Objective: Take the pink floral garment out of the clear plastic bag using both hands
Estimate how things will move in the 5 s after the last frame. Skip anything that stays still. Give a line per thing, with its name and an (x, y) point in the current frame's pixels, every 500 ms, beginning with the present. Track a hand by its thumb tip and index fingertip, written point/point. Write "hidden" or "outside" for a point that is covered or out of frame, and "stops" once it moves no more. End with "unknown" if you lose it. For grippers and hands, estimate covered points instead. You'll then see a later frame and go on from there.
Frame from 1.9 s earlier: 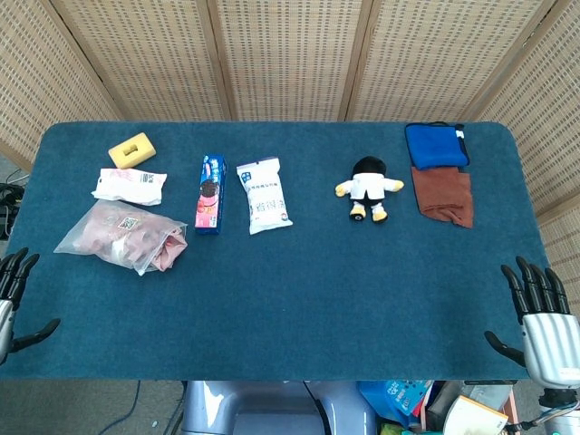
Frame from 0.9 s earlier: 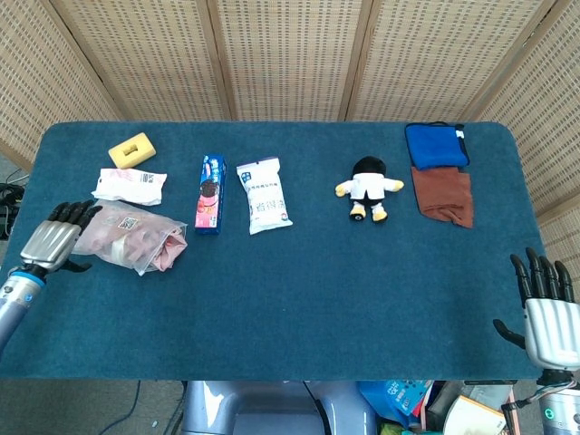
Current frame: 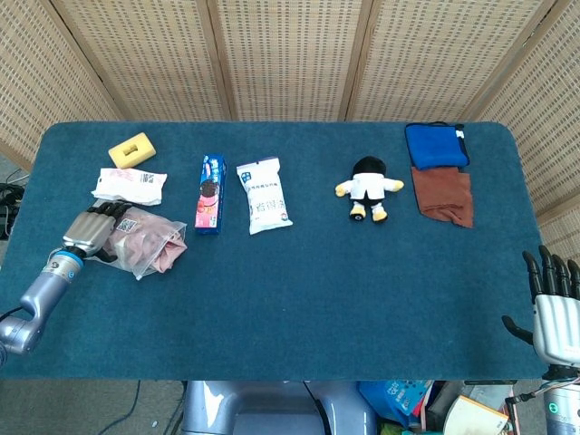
clear plastic bag: (130, 239) (132, 245) (171, 245) (239, 256) (298, 267) (316, 271) stops
pink floral garment: (140, 241) (145, 246) (185, 245) (251, 255) (309, 265) (327, 266) stops
left robot hand: (115, 258)/(130, 206) (117, 258)/(124, 223) (148, 256)/(161, 218) (212, 269)/(225, 226) (275, 283)/(283, 238) (293, 285)/(300, 241) (301, 287)/(309, 243) stops
right robot hand: (503, 317)/(524, 252) (502, 318)/(523, 253) (499, 317)/(521, 251) (490, 302)/(507, 238) (464, 285)/(469, 227) (399, 294)/(385, 240) (358, 296)/(336, 244) (353, 291)/(332, 238) (356, 289)/(335, 238) (359, 288)/(335, 244) (356, 281)/(335, 254)

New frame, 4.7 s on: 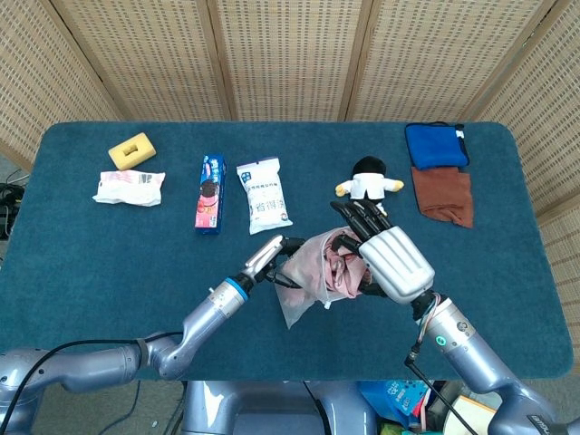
clear plastic bag: (319, 273) (318, 275) (315, 277) (304, 279) (290, 278) (313, 297) (318, 297) (322, 299) stops
pink floral garment: (330, 267) (329, 269) (327, 273) (315, 278) (303, 284) (325, 297) (334, 297) (338, 298) stops
left robot hand: (301, 287)/(304, 242) (301, 289)/(305, 244) (297, 290)/(304, 245) (281, 288)/(295, 245) (261, 280)/(276, 235) (235, 280)/(251, 226) (228, 292)/(254, 258) (243, 300)/(266, 274) (268, 285)/(291, 262) (283, 282)/(304, 260) (294, 279)/(310, 262)
right robot hand: (359, 287)/(333, 247) (354, 276)/(335, 258) (352, 275)/(335, 259) (337, 279)/(320, 266) (334, 287)/(322, 277) (358, 288)/(350, 277) (374, 289)/(366, 276) (380, 291)/(372, 277) (380, 293)/(371, 279) stops

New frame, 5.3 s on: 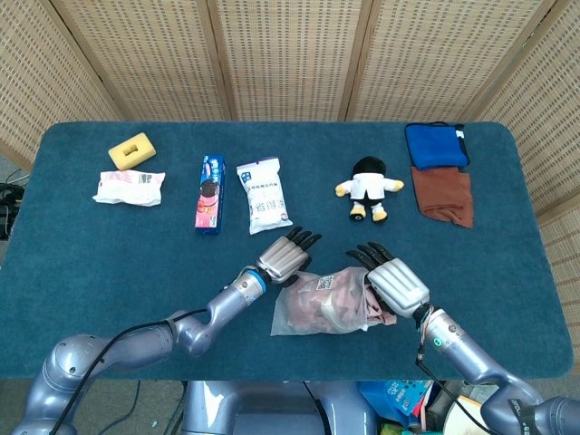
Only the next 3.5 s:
clear plastic bag: (321, 303) (322, 300) (324, 287) (287, 263) (201, 244) (169, 242) (169, 235) (169, 235)
pink floral garment: (337, 301) (338, 298) (342, 284) (352, 269) (394, 285) (387, 287) (383, 297) (387, 291)
left robot hand: (297, 277)/(306, 266) (295, 275)/(304, 264) (282, 266)/(287, 255) (228, 244)/(231, 234) (142, 228)/(143, 219) (102, 238)/(103, 218) (82, 256)/(81, 191) (60, 274)/(34, 207)
right robot hand: (375, 295)/(366, 282) (378, 292)/(368, 279) (388, 283)/(376, 270) (402, 270)/(387, 255) (416, 261)/(401, 248) (416, 268)/(402, 246) (417, 286)/(410, 222) (459, 295)/(468, 228)

